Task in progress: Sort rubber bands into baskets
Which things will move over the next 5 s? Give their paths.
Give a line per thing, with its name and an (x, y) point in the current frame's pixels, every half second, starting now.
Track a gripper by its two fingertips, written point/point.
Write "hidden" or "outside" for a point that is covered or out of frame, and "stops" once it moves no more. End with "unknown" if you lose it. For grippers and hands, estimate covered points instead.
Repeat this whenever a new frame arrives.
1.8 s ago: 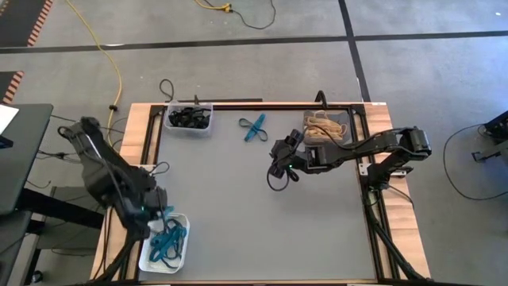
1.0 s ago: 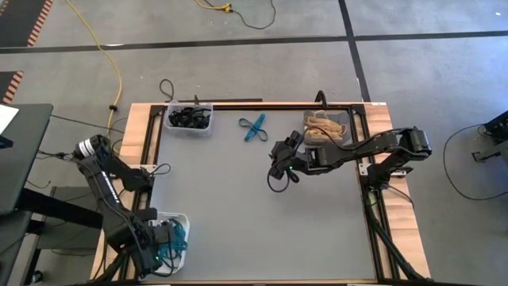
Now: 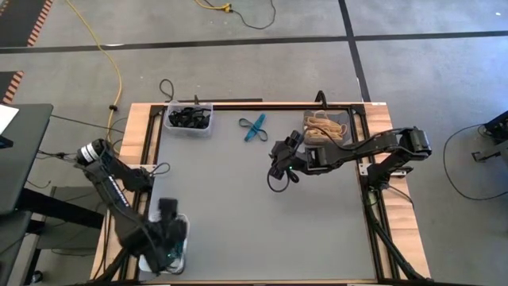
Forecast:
teal rubber band: (255, 127) (255, 127) (255, 127) (255, 127) (255, 127) (255, 127) (255, 127) (236, 155) (211, 190) (187, 225) (177, 251)
robot's left gripper: (177, 219)/(176, 233) (210, 138)/(218, 147) (224, 117)/(229, 127) (237, 102)/(242, 112) (242, 111)/(245, 120) (244, 117)/(246, 126) (243, 119)/(243, 119) (234, 115)/(234, 115) (203, 145)/(203, 145) (177, 208)/(177, 208) (157, 249)/(157, 249)
robot's right gripper: (269, 154)/(276, 143) (271, 149)/(278, 138) (273, 144)/(281, 133) (275, 144)/(283, 133) (277, 141)/(285, 131) (279, 137)/(287, 128) (279, 138)/(287, 128) (278, 138)/(286, 128) (276, 144)/(284, 134) (271, 149)/(278, 139) (270, 150)/(278, 140)

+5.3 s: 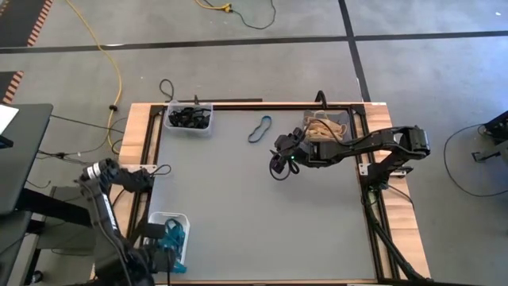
teal rubber band: (169, 237) (170, 233) (174, 217) (179, 204) (179, 204) (179, 204) (179, 205) (178, 207) (177, 212) stops
teal rubber band: (172, 265) (166, 270) hidden (168, 238) (179, 227) (177, 217) (175, 213) (174, 212) (173, 214) stops
white plastic basket: (164, 242) (165, 239) (169, 221) (174, 207) (174, 207) (174, 207) (174, 208) (173, 211) (172, 215) stops
robot's left gripper: (159, 257)/(159, 257) (157, 243)/(157, 243) (154, 217)/(154, 217) (160, 220)/(160, 220) (167, 209)/(167, 209) (159, 198)/(159, 198) (158, 200)/(158, 201) (165, 215)/(164, 225) (161, 232)/(161, 244) (150, 242)/(149, 253) (166, 226)/(166, 237)

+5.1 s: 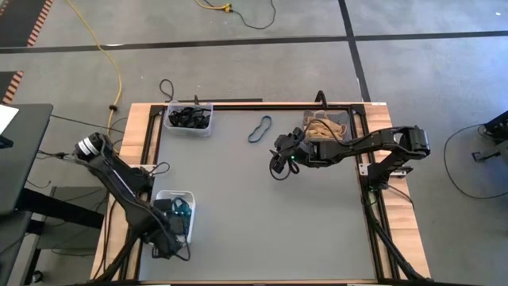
teal rubber band: (177, 214) (175, 222) stops
teal rubber band: (172, 217) (170, 225) stops
teal rubber band: (260, 129) (260, 129) (260, 129) (260, 129) (260, 129) (260, 129) (258, 131) (249, 140) (241, 149) (204, 185) (177, 222)
white plastic basket: (172, 218) (171, 226) stops
robot's left gripper: (167, 225)/(167, 236) (168, 242)/(166, 253) (165, 241)/(164, 252) (207, 194)/(207, 205) (231, 157)/(233, 166) (244, 140)/(246, 147) (251, 133)/(255, 142) (250, 136)/(252, 140) (240, 141)/(240, 141) (200, 173)/(200, 173) (166, 212)/(166, 212)

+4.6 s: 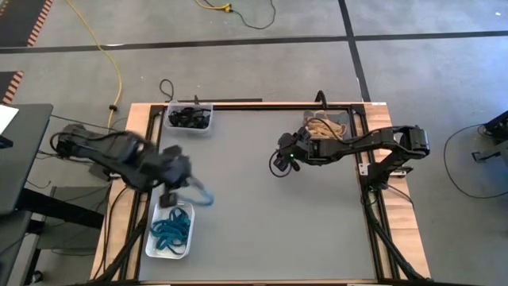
teal rubber band: (195, 193) (172, 230) (175, 225) (174, 224) (173, 223) (168, 216) (167, 216) stops
robot's left gripper: (190, 183)/(190, 183) (166, 215)/(166, 215) (166, 219)/(166, 219) (172, 208)/(171, 213) (171, 204)/(171, 217) (177, 193)/(180, 207) (178, 177)/(183, 189) (181, 170)/(184, 182) (183, 164)/(187, 174) (180, 153)/(186, 162) (178, 148)/(185, 156)
robot's right gripper: (276, 150)/(284, 140) (275, 151)/(283, 142) (275, 152)/(283, 142) (275, 152)/(283, 142) (275, 152)/(283, 142) (277, 160)/(283, 147) (318, 170)/(323, 154) (326, 170)/(331, 157) (324, 170)/(330, 158) (328, 167)/(335, 155) (328, 164)/(336, 153)

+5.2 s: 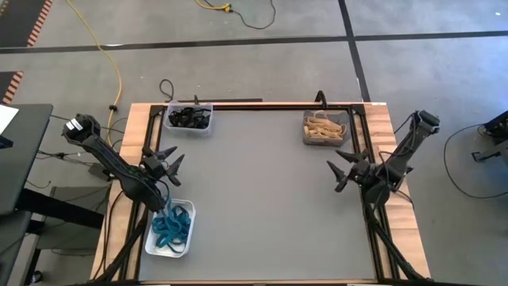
robot's left gripper: (178, 148)/(184, 155) (182, 158)/(186, 166) (183, 165)/(187, 173) (190, 185)/(193, 196) (206, 226)/(203, 240) (206, 196)/(204, 209) (200, 176)/(199, 187) (202, 169)/(202, 179) (201, 163)/(203, 173) (203, 170)/(205, 179) (203, 171)/(204, 180)
robot's right gripper: (328, 162)/(336, 151) (323, 177)/(326, 163) (326, 173)/(328, 160) (334, 189)/(330, 173) (336, 188)/(333, 171) (338, 192)/(336, 174) (338, 175)/(339, 159) (333, 168)/(335, 153) stops

